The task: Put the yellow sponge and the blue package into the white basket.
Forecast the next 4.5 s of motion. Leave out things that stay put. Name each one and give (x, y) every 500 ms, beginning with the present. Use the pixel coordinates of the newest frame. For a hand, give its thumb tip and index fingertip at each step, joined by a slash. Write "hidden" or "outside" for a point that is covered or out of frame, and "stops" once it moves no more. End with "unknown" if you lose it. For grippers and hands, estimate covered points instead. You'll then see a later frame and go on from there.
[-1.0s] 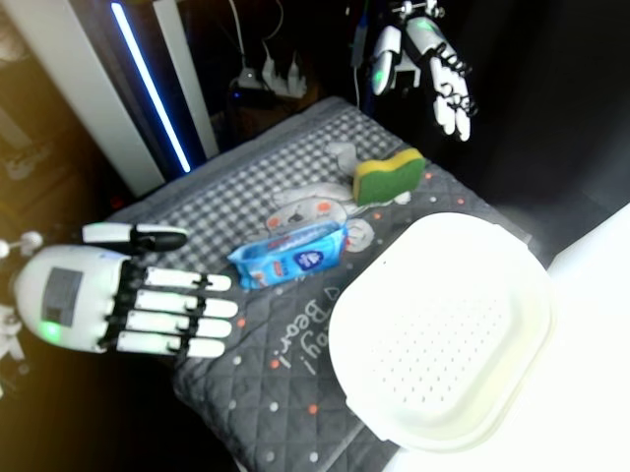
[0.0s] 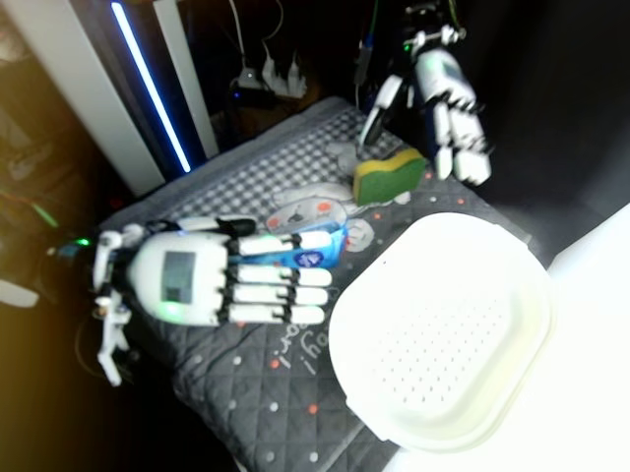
yellow and green sponge: (389, 177) (388, 176) (388, 172) (429, 150) (467, 204) (448, 252) (416, 294) (409, 303) stops
blue package: (290, 254) (287, 253) (283, 251) (327, 235) (384, 292) (411, 325) (429, 347) (433, 351) stops
left robot hand: (254, 226)/(330, 239) (267, 231)/(324, 241) (274, 233)/(319, 242) (320, 203)/(368, 209) (381, 264)/(433, 272) (354, 240)/(425, 247) (303, 190)/(399, 194) (217, 181)/(275, 189) (165, 187)/(201, 213) (153, 168)/(187, 193)
right robot hand: (362, 145)/(443, 177) (368, 148)/(402, 187) (373, 149)/(378, 190) (414, 118)/(430, 173) (444, 186)/(480, 230) (413, 179)/(471, 212) (368, 146)/(448, 169) (355, 97)/(461, 96) (346, 69)/(464, 85) (346, 52)/(469, 69)

